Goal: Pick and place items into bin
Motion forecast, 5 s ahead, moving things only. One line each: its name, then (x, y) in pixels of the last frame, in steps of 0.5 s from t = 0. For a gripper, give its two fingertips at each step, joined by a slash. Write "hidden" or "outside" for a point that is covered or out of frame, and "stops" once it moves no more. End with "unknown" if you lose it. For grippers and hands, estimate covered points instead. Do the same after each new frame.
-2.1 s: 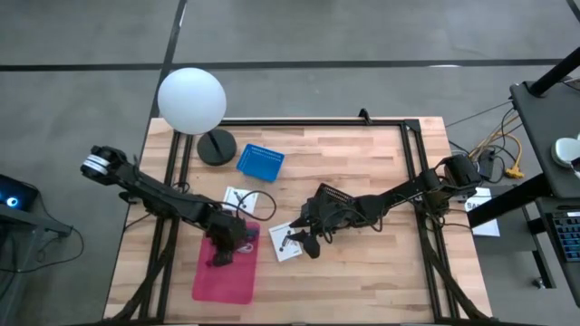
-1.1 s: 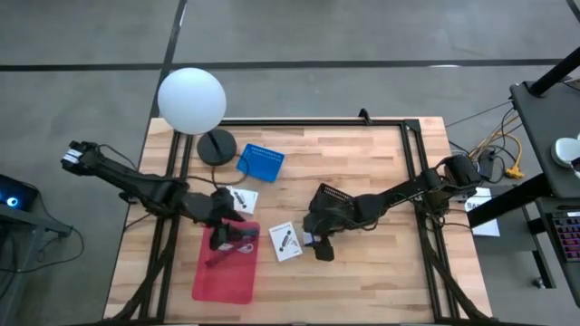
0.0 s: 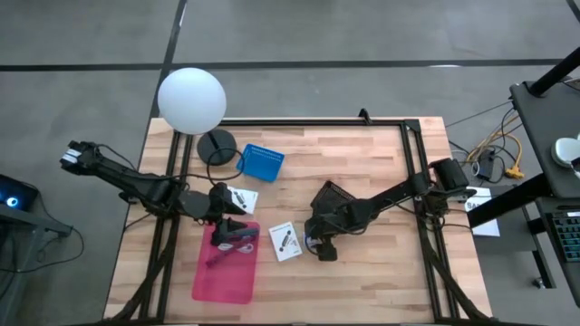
small lavender block: (313, 239) (313, 239) (310, 238) (318, 222) (328, 204) (333, 194) (334, 191) hidden hidden hidden hidden
robot's right gripper: (311, 247)/(310, 230) (311, 245)/(310, 232) (308, 244)/(307, 234) (315, 224)/(317, 214) (329, 204)/(333, 196) (334, 203)/(340, 197) (332, 199)/(339, 192) (332, 200)/(340, 192) (321, 201)/(327, 193) (305, 221)/(305, 207) (300, 230)/(300, 222)

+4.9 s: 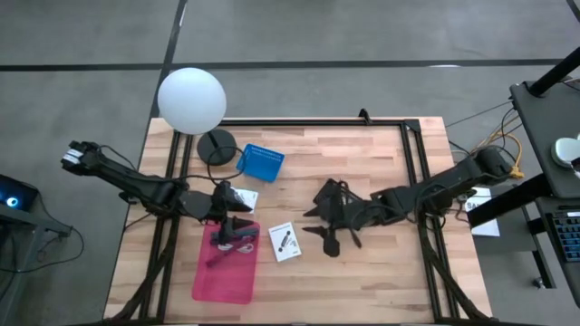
robot's left gripper: (252, 210)/(253, 221) (268, 215)/(270, 226) (275, 223)/(276, 232) (281, 223)/(283, 229) (283, 225)/(287, 229) (286, 217)/(287, 220) (280, 217)/(280, 217) stops
robot's right gripper: (302, 228)/(303, 217) (293, 240)/(293, 240) (298, 262)/(298, 262) (302, 269)/(300, 261) (305, 274)/(302, 262) (304, 274)/(300, 262) (298, 276)/(293, 264) (293, 275)/(290, 263) (292, 264)/(289, 252) stops

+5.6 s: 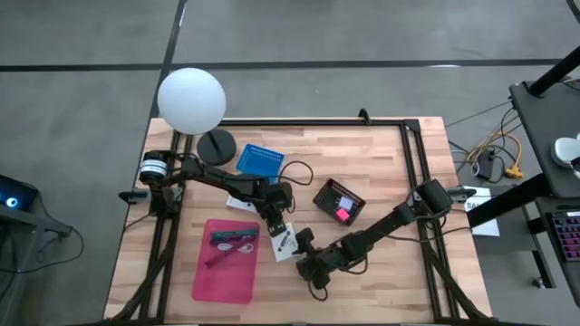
robot's left gripper: (282, 224)/(282, 224) (282, 228)/(282, 228) (282, 229)/(282, 229) (282, 230)/(282, 230) (284, 232)/(284, 232) (285, 233)/(285, 233) stops
robot's right gripper: (297, 262)/(293, 252) (295, 253)/(291, 244) (287, 251)/(284, 241) (286, 247)/(284, 237) (283, 238)/(282, 228) (281, 239)/(280, 229) (281, 240)/(281, 229) (284, 243)/(284, 232) (286, 244)/(287, 233) (286, 244)/(287, 233) (289, 265)/(288, 252)

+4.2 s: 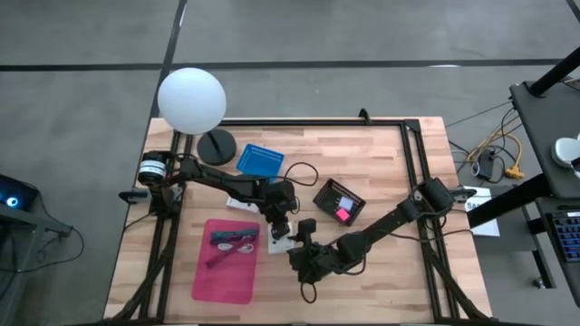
white product box: (281, 238) (281, 243) (281, 246) (281, 246) (281, 246) (280, 247) (281, 248) (282, 247) (282, 247) (283, 249) (287, 253)
robot's left gripper: (289, 233)/(289, 233) (286, 238)/(286, 238) (288, 236)/(288, 236) (288, 236)/(288, 236) (287, 236)/(287, 236) (286, 238)/(286, 238) (297, 239)/(297, 239) (297, 234)/(297, 234) (270, 228)/(270, 228) (268, 232)/(268, 232) (283, 234)/(283, 234)
robot's right gripper: (286, 244)/(287, 233) (286, 246)/(287, 234) (291, 267)/(289, 255) (290, 264)/(288, 253) (289, 266)/(287, 254) (289, 264)/(287, 252) (297, 263)/(297, 251) (306, 267)/(306, 255) (307, 262)/(307, 251) stops

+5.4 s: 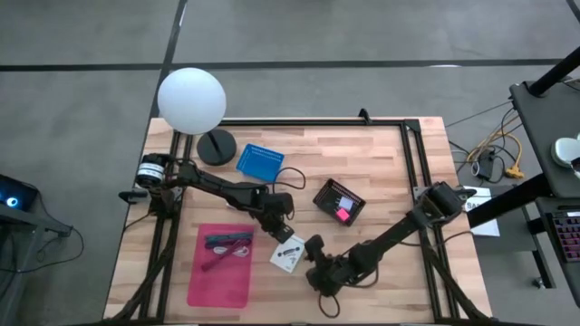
white product box: (288, 254) (288, 255) (288, 256) (288, 258) (284, 262) (283, 266) (292, 270) (291, 269) stops
robot's left gripper: (283, 236)/(283, 236) (281, 242)/(281, 242) (281, 246)/(281, 246) (282, 247)/(282, 247) (280, 254)/(280, 254) (272, 260)/(272, 260) (280, 259)/(280, 259) (279, 259)/(279, 259) (278, 259)/(278, 259) (271, 261)/(271, 261) (271, 255)/(271, 255)
robot's right gripper: (308, 269)/(304, 259) (305, 259)/(298, 249) (304, 259)/(297, 250) (298, 256)/(291, 248) (295, 259)/(289, 251) (289, 254)/(284, 245) (290, 260)/(284, 251) (312, 275)/(302, 267) (302, 275)/(293, 268) stops

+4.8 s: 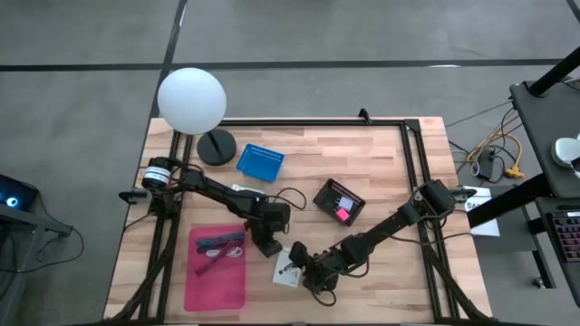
white product box: (288, 268) (287, 268) (286, 268) (284, 269) (281, 272) (282, 273) (284, 274) (286, 275) (289, 276) (294, 278) (296, 278)
robot's left gripper: (270, 256)/(270, 256) (274, 258)/(274, 258) (273, 260)/(273, 260) (273, 265)/(273, 265) (274, 264)/(274, 264) (277, 266)/(277, 266) (280, 267)/(280, 267) (284, 266)/(284, 266) (289, 267)/(289, 267) (289, 270)/(289, 270) (291, 273)/(291, 273)
robot's right gripper: (301, 275)/(292, 267) (307, 278)/(297, 271) (303, 275)/(293, 271) (294, 269)/(285, 265) (285, 272)/(277, 264) (284, 272)/(276, 263) (289, 275)/(281, 265) (290, 277)/(281, 267) (292, 280)/(283, 269) (297, 279)/(287, 269) (301, 272)/(292, 266)

